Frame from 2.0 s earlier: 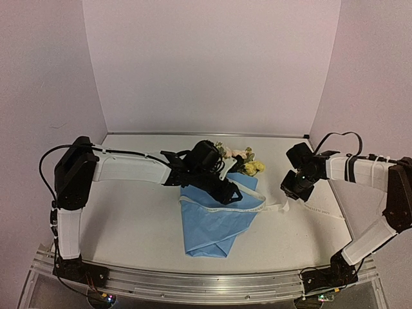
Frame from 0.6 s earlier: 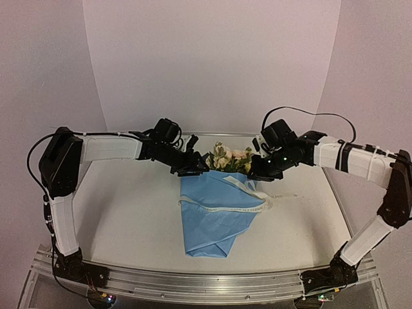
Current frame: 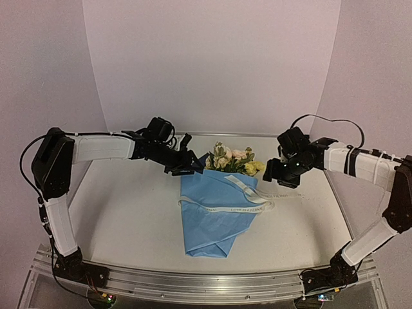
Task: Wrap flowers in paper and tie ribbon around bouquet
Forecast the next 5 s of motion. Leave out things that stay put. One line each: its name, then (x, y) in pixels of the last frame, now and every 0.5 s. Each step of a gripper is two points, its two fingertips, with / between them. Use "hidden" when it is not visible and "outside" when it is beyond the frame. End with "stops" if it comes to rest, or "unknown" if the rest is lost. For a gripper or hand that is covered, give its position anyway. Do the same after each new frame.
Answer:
cream printed ribbon: (241, 201) (241, 201) (241, 201) (243, 203) (244, 203) (244, 203) (244, 203) (244, 203) (241, 204) (236, 206) (235, 206)
left gripper: (204, 169)/(194, 173) (202, 169)/(192, 173) (200, 166)/(191, 171) (200, 161)/(191, 165) (199, 160)/(191, 164) (194, 161)/(186, 165) (192, 162)/(184, 165) (191, 165)/(184, 169) (191, 169)/(184, 172) stops
right gripper: (263, 180)/(278, 183) (283, 192)/(297, 199) (284, 191)/(295, 198) (289, 199)/(294, 202) (281, 185)/(291, 191) (254, 183)/(266, 191) (248, 189)/(255, 193) (260, 185)/(264, 188) (254, 189)/(258, 193) (227, 192)/(232, 197) (212, 186)/(223, 190)

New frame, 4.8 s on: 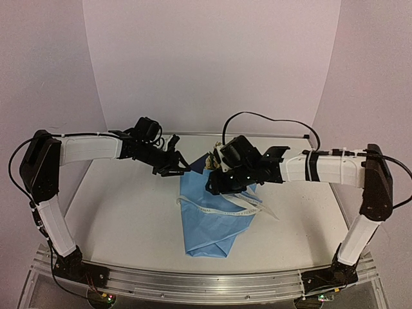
cream printed ribbon: (234, 207) (235, 206) (235, 205) (235, 205) (237, 206) (240, 206) (247, 210) (234, 211) (232, 212) (234, 211) (235, 209)
left gripper: (191, 170)/(184, 174) (190, 171)/(183, 175) (190, 172)/(182, 176) (190, 173)/(182, 176) (186, 176)/(179, 180) (182, 181)/(175, 184) (182, 182)/(174, 185) (185, 186)/(179, 188) (193, 202)/(184, 205) (193, 201)/(187, 203) (193, 199)/(189, 201)
right gripper: (206, 189)/(212, 194) (218, 184)/(234, 187) (249, 196)/(265, 203) (265, 196)/(275, 212) (272, 184)/(278, 196) (279, 170)/(282, 175) (291, 177)/(292, 180) (223, 169)/(226, 171) (209, 174)/(212, 176) (212, 181)/(215, 183) (215, 187)/(218, 189)

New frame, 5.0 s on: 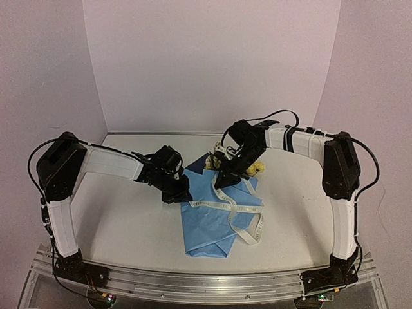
cream printed ribbon: (235, 209) (235, 210) (234, 210) (233, 210) (232, 209) (231, 211) (228, 213) (226, 214) stops
left gripper: (192, 200)/(189, 201) (195, 193)/(192, 194) (196, 189)/(193, 191) (194, 188)/(191, 190) (193, 188)/(190, 190) (192, 186)/(189, 188) (190, 184)/(187, 186) (189, 186)/(184, 189) (189, 187)/(178, 192) (178, 193)/(166, 198) (174, 204)/(166, 208)
right gripper: (215, 187)/(218, 189) (208, 194)/(212, 196) (205, 196)/(208, 197) (205, 193)/(208, 195) (204, 190)/(207, 192) (198, 195)/(202, 197) (194, 199)/(197, 202) (189, 202)/(193, 204) (186, 206)/(191, 207) (189, 200)/(198, 201) (202, 188)/(218, 189)

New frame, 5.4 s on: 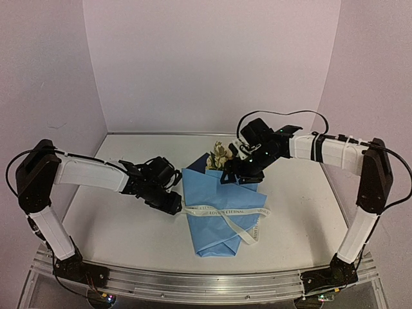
left gripper: (182, 209)/(175, 214) (185, 212)/(177, 219) (184, 211)/(175, 217) (180, 205)/(173, 211) (173, 202)/(168, 207) (164, 205)/(159, 208) (161, 206)/(156, 208) (162, 206)/(157, 208) (162, 206)/(158, 209) (162, 206)/(158, 209) (159, 204)/(155, 206)
right gripper: (221, 183)/(239, 183) (228, 184)/(246, 185) (231, 184)/(249, 185) (232, 184)/(251, 186) (240, 187)/(258, 188) (261, 198)/(277, 201) (267, 201)/(279, 208) (267, 199)/(276, 213) (265, 198)/(269, 212) (264, 204)/(267, 213) (273, 207)/(276, 210)

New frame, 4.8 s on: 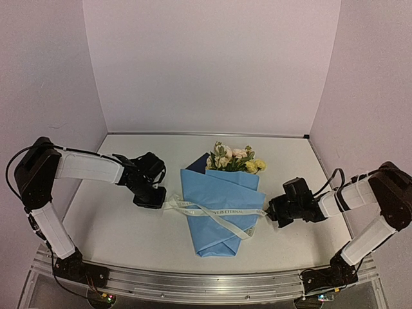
cream printed ribbon: (218, 213) (221, 212) (224, 210) (227, 210) (229, 209) stops
left gripper: (162, 206)/(158, 209) (155, 200)/(150, 203) (152, 195)/(146, 198) (160, 188)/(155, 191) (169, 182)/(164, 184) (169, 182)/(164, 185) (168, 182)/(164, 184) (168, 182)/(163, 184) (165, 184)/(160, 187) (158, 191)/(153, 194) (152, 197)/(146, 199)
right gripper: (265, 211)/(267, 214) (285, 201)/(288, 205) (298, 194)/(303, 197) (287, 194)/(297, 196) (276, 193)/(291, 194) (233, 205)/(244, 216) (224, 213)/(236, 227) (223, 215)/(234, 229) (224, 216)/(234, 230) (237, 209)/(244, 223) (247, 206)/(255, 218)

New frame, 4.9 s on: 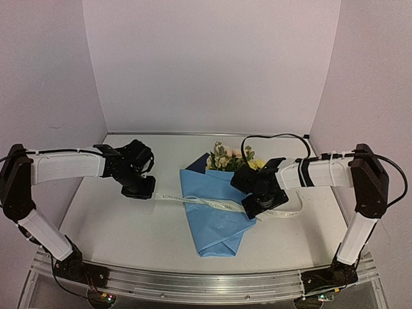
cream printed ribbon: (230, 206) (228, 206) (225, 207) (224, 205) (222, 204) (220, 202) (218, 202) (221, 205) stops
left gripper: (152, 196)/(147, 199) (150, 199)/(145, 202) (148, 203)/(144, 205) (137, 201)/(133, 203) (124, 199)/(120, 201) (111, 197)/(108, 200) (100, 195)/(97, 198) (110, 193)/(103, 201) (123, 193)/(113, 204) (154, 203)/(144, 215) (179, 211)/(169, 223)
right gripper: (244, 205)/(250, 218) (259, 209)/(272, 218) (274, 213)/(293, 218) (285, 210)/(301, 214) (297, 206)/(309, 210) (309, 203)/(316, 206) (320, 203)/(324, 205) (314, 201)/(324, 207) (307, 200)/(320, 208) (292, 199)/(304, 207) (279, 198)/(290, 206)

